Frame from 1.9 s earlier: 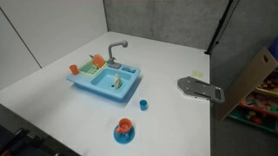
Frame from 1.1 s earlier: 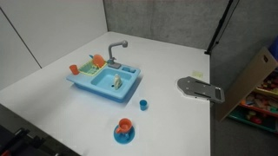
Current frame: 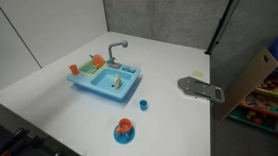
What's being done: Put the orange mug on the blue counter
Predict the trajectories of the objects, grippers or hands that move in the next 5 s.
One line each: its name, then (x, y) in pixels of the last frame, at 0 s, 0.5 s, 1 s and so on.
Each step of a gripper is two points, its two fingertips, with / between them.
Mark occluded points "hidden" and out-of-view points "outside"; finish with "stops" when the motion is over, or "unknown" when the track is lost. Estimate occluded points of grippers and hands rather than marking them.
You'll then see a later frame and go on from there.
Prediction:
gripper: outside (14, 33)/(5, 26) (42, 42)/(35, 31) (72, 58)/(66, 45) (91, 75)/(85, 63) (92, 82)/(87, 69) (94, 83)/(89, 69) (104, 92)/(98, 78) (116, 105)/(110, 90) (123, 117)/(115, 102) (126, 120)/(115, 107)

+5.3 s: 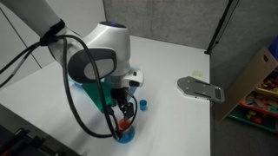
orange mug: (124, 126) (124, 126) (124, 126) (124, 126) (124, 126) (124, 127) (126, 126) (124, 121) (121, 114) (116, 104) (113, 100)
gripper: (126, 120)/(115, 107) (125, 123)/(113, 111) (125, 125)/(112, 114) (124, 127)/(111, 117) (122, 126)/(116, 121) (121, 124)/(121, 124) (123, 124)/(122, 123) (121, 119)/(121, 119) (118, 112)/(117, 111) (112, 102)/(111, 102) (109, 99)/(108, 99)

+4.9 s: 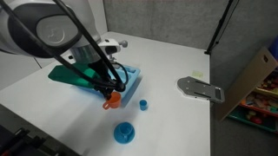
orange mug: (113, 101) (111, 99) (103, 90) (94, 81) (86, 73) (84, 73) (83, 72) (81, 72) (80, 72) (80, 73) (83, 74)
gripper: (109, 99)/(108, 99) (108, 98)/(107, 98) (100, 90)/(99, 89) (87, 77)/(86, 77) (80, 73)/(79, 73) (79, 72)/(78, 72) (76, 74)/(75, 74) (77, 74)/(76, 74) (75, 73)/(74, 73) (76, 75)/(75, 75) (78, 75)/(77, 76)

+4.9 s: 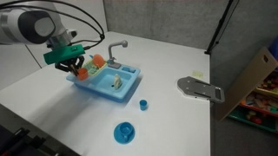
gripper: (78, 75)/(77, 76) (79, 75)/(78, 75) (80, 76)/(79, 76) (80, 77)/(79, 78) (81, 77)/(80, 78) (82, 76)/(77, 78) (84, 70)/(69, 74) (86, 65)/(68, 69) (87, 62)/(68, 63) (87, 60)/(68, 58) (79, 61)/(59, 55)

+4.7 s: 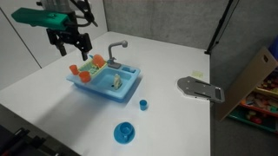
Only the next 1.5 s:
gripper: (84, 60)/(65, 56) (73, 61)/(53, 55) (57, 51)/(36, 45) (36, 33)/(14, 26)

